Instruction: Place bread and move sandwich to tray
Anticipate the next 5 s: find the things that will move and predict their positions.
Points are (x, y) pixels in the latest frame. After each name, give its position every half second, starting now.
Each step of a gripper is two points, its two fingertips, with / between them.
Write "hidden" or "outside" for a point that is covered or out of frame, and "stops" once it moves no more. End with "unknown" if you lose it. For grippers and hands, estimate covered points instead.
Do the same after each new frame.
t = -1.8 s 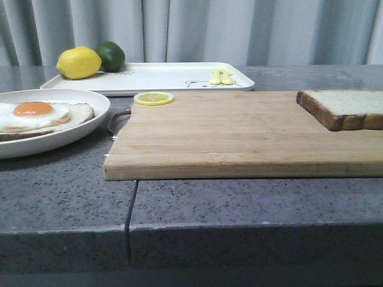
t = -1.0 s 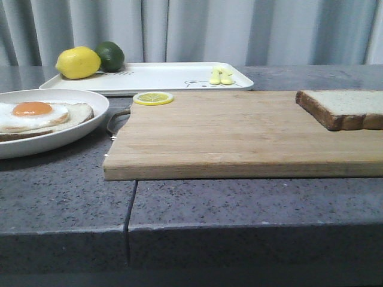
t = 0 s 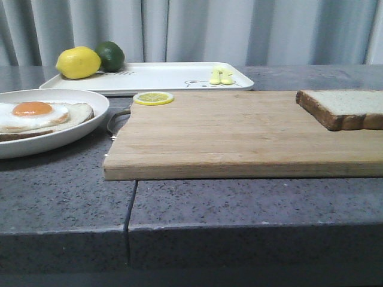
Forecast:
plain bread slice: (351, 109) (349, 109) (349, 108) (347, 104) (231, 53) (115, 2) (68, 39) (31, 70) (33, 81) (37, 88) (42, 92)
robot's right gripper: outside outside outside outside outside outside outside/(81, 6) (54, 40)/(64, 51) (60, 59)/(70, 69) (57, 54)/(83, 77) (49, 47)/(91, 83)

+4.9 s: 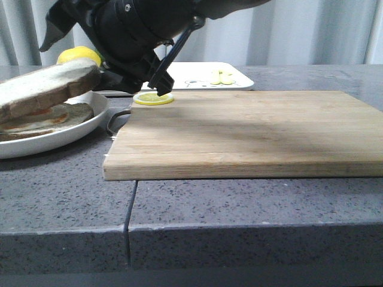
plain bread slice: (42, 92) (44, 94) (48, 97) stops
robot's right gripper: (50, 48)/(90, 82) (48, 52)/(93, 85) (67, 29)/(113, 59) outside outside outside stops

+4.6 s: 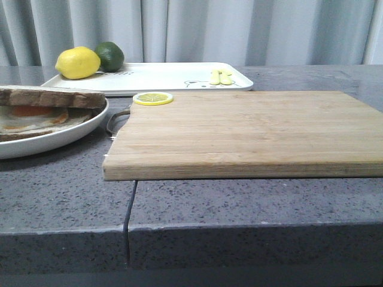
plain bread slice: (48, 97) (48, 97) (48, 97) (48, 97) (47, 97) (46, 97) (45, 97) (46, 86) (52, 57) (79, 15) (113, 18)
round white plate: (31, 123) (31, 123) (31, 123) (31, 123) (30, 123) (29, 123) (27, 123) (29, 113) (36, 86) (63, 39) (99, 38)
fried egg: (31, 116) (31, 116) (31, 116) (31, 116) (30, 116) (29, 117) (27, 118) (28, 106) (33, 77) (47, 32) hidden
egg-topped bread slice: (38, 122) (38, 122) (38, 122) (38, 122) (38, 122) (36, 123) (34, 123) (36, 113) (42, 85) (69, 36) (105, 36)
robot's left gripper: outside outside outside outside outside outside outside outside outside outside (63, 13)/(64, 12)

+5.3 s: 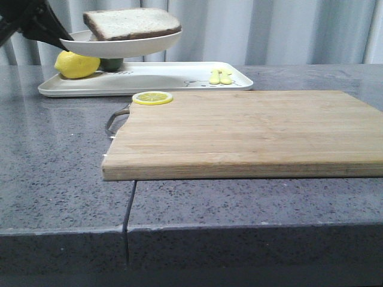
plain bread slice: (132, 25) (145, 36) (153, 53) (148, 56) (150, 62) stops
round white plate: (121, 42) (135, 53) (144, 69) (139, 71) (140, 74) stops
egg-topped bread slice: (125, 40) (139, 51) (147, 66) (142, 68) (144, 72) stops
robot's left gripper: (89, 21)/(90, 21) (109, 33)/(110, 33) (118, 49)/(119, 48) (114, 51)/(114, 50) (115, 56)/(116, 55) (116, 56)/(117, 55) (111, 59)/(120, 50) (94, 52)/(107, 40) outside outside outside

